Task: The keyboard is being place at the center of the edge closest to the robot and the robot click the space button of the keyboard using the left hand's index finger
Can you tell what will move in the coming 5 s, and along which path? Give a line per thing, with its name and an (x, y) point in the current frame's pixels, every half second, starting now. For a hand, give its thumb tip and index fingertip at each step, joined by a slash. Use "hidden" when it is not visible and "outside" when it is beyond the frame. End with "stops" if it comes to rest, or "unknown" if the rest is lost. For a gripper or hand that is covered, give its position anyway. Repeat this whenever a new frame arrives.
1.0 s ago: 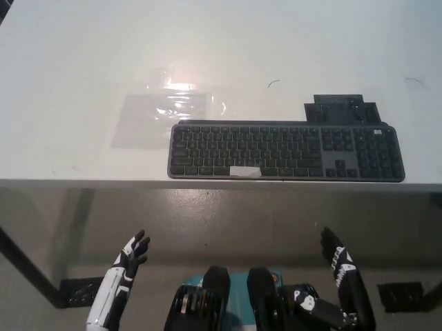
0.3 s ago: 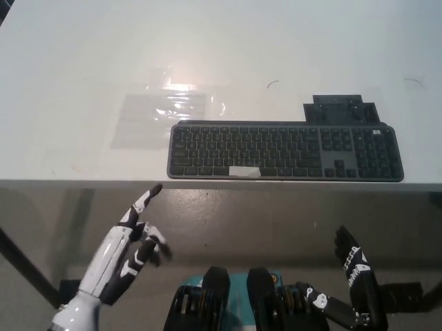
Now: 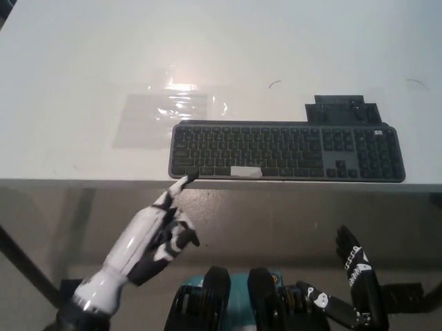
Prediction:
left robot hand: (193, 232)/(197, 173) (244, 226)/(235, 173) (263, 212)/(243, 166) (258, 205)/(232, 165) (268, 211)/(240, 172) (285, 221)/(256, 176) (305, 253)/(281, 190) (306, 295)/(293, 207) (241, 330)/(236, 266) (195, 327)/(192, 287) (178, 329)/(181, 290)
right robot hand: (297, 283)/(343, 226) (297, 281)/(343, 224) (297, 276)/(344, 219) (298, 272)/(345, 214) (301, 270)/(347, 210) (300, 266)/(346, 205) (299, 268)/(345, 208) (299, 274)/(344, 214) (298, 282)/(341, 224) (293, 292)/(335, 234) (286, 300)/(326, 241)

